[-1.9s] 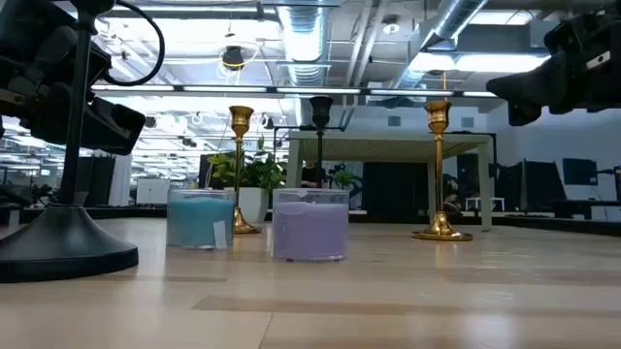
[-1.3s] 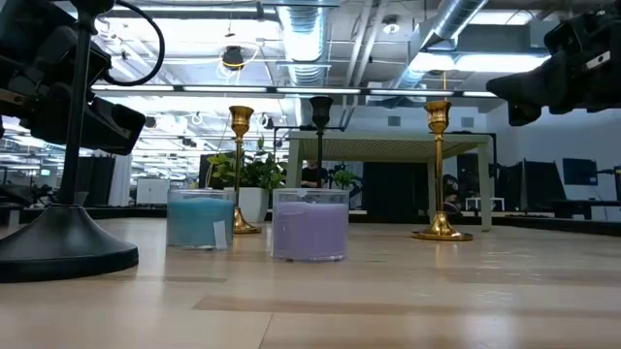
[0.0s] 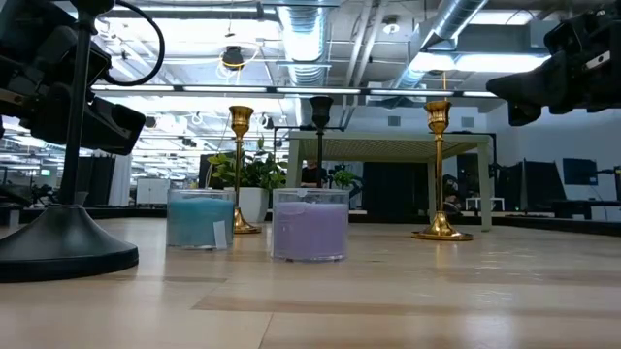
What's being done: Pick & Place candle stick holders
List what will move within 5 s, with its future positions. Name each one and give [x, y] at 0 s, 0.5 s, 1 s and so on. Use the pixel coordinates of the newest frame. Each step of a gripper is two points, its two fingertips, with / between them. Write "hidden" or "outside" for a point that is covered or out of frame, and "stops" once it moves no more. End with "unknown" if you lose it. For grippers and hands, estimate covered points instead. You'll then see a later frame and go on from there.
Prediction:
robot's left gripper: [121, 140]/[120, 140] [129, 123]/[128, 123] [145, 127]/[144, 126] [161, 124]/[160, 124] [170, 112]/[170, 112] [171, 111]/[170, 110] stops
robot's right gripper: [487, 88]/[487, 88] [487, 88]/[487, 88] [487, 88]/[487, 88] [487, 88]/[487, 88] [487, 90]/[487, 90] [490, 153]/[490, 153] [500, 198]/[500, 198] [486, 188]/[485, 189] [471, 180]/[465, 188] [453, 193]/[449, 198] [432, 209]/[430, 213]

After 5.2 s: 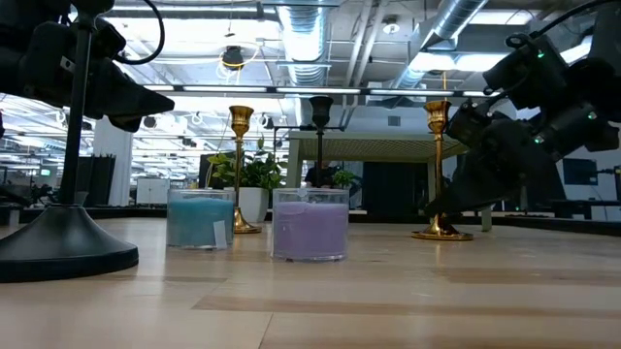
gold candlestick holder: [440, 173] [434, 172] [441, 171] [452, 103] [451, 51] [434, 52] [421, 68] [408, 84] [376, 86] [359, 91] [368, 103]
robot's right gripper: [425, 213]/[423, 215] [421, 208]/[420, 208] [428, 206]/[428, 206] [443, 145]/[443, 145] [435, 64]/[435, 64] [421, 68]/[421, 68] [411, 90]/[411, 91] [397, 103]/[397, 103] [362, 107]/[362, 107] [346, 107]/[346, 107] [366, 126]/[366, 126]

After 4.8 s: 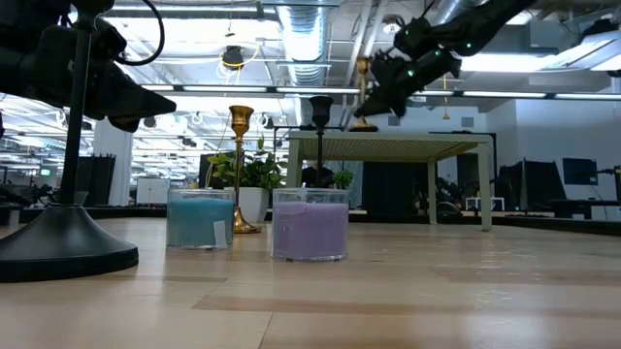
gold candlestick holder: [363, 97] [376, 112] [406, 103] [425, 109] [421, 117] stops
robot's right gripper: [356, 116]/[356, 116] [370, 131]/[371, 131] [394, 114]/[394, 114] [414, 123]/[414, 123] [410, 135]/[410, 135] [410, 137]/[410, 138] [409, 136]/[413, 138] [425, 120]/[428, 123] [428, 103]/[429, 108] [437, 97]/[436, 105] [431, 72]/[427, 79]

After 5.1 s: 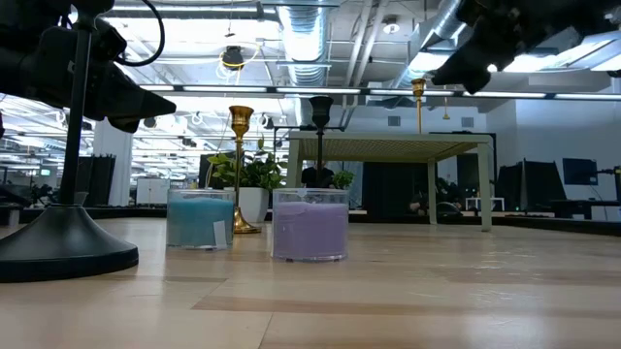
robot's right gripper: [437, 74]/[433, 81] [450, 85]/[445, 93] [453, 106]/[448, 113] [453, 105]/[448, 112] [447, 87]/[443, 96] [447, 83]/[442, 92] [447, 91]/[443, 101] [418, 104]/[414, 115] [374, 141]/[375, 152] [341, 141]/[342, 153] [369, 109]/[362, 128]

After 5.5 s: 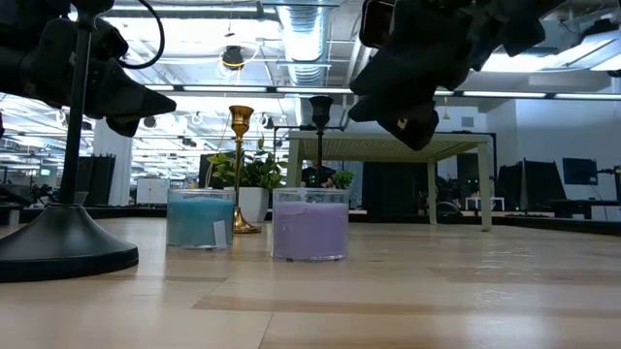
purple candle in glass jar: [310, 225] [310, 224] [313, 222] [308, 225] [308, 225] [308, 225] [311, 220] [328, 209] [351, 160] [367, 72] [350, 53]
robot's right gripper: [354, 96]/[352, 117] [312, 169]/[319, 187] [328, 184]/[335, 198] [333, 189]/[339, 203] [333, 184]/[339, 199] [331, 190]/[338, 206] [330, 202]/[334, 211] [336, 209]/[336, 210] [347, 160]/[347, 160] [368, 68]/[368, 68] [354, 45]/[354, 45]

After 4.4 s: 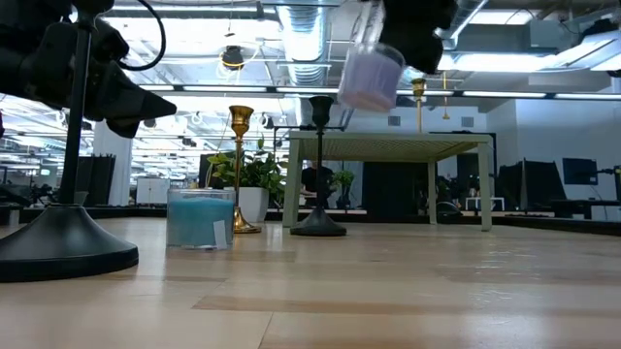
purple candle in glass jar: [371, 78] [350, 49] [349, 68] [361, 111] [354, 100] [372, 111] [373, 121] [375, 132] stops
robot's right gripper: [370, 81]/[370, 81] [359, 50]/[359, 50] [356, 67]/[356, 67] [366, 108]/[366, 108] [357, 98]/[357, 98] [370, 105]/[370, 105] [370, 129]/[370, 129] [371, 129]/[371, 129] stops

